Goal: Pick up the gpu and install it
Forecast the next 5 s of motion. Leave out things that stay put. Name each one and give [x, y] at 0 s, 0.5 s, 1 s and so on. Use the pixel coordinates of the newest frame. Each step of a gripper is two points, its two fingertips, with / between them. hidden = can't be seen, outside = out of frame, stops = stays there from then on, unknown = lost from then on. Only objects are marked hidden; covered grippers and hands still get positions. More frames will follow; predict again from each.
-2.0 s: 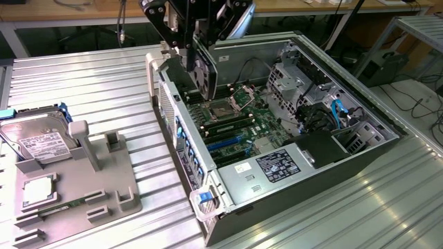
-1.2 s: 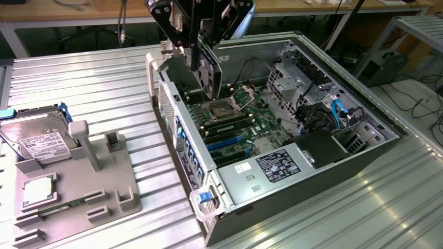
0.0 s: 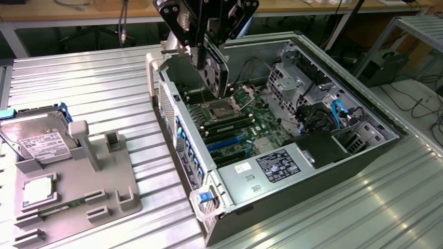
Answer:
graphics card with black fan: [206, 59] [209, 58] [212, 58] [215, 57] [219, 57] [222, 56] [225, 56] [228, 56] [231, 55] [234, 55] [237, 54]
gripper: [210, 65]/[199, 67] [213, 64]/[203, 66] [216, 64]/[205, 66] [219, 63]/[209, 65] [222, 63]/[212, 65] [225, 63]/[215, 64] [228, 62]/[218, 64] [231, 62]/[221, 63] [234, 61]/[224, 63] [237, 61]/[227, 63] [239, 60]/[229, 62]

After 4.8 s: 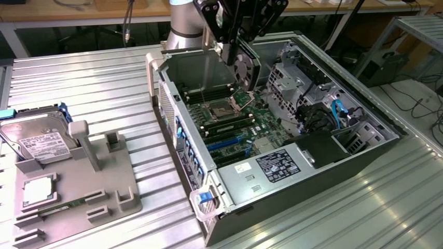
graphics card with black fan: [236, 55] [238, 54] [240, 54] [241, 53] [243, 53] [246, 53] [249, 53] [252, 52] [255, 52] [259, 51] [263, 50]
gripper: [238, 61]/[228, 62] [240, 60]/[231, 62] [242, 60]/[232, 62] [244, 60]/[234, 62] [246, 59]/[236, 61] [249, 59]/[239, 61] [252, 58]/[243, 60] [255, 58]/[246, 60] [258, 57]/[249, 59] [263, 57]/[254, 59] [267, 56]/[258, 58]

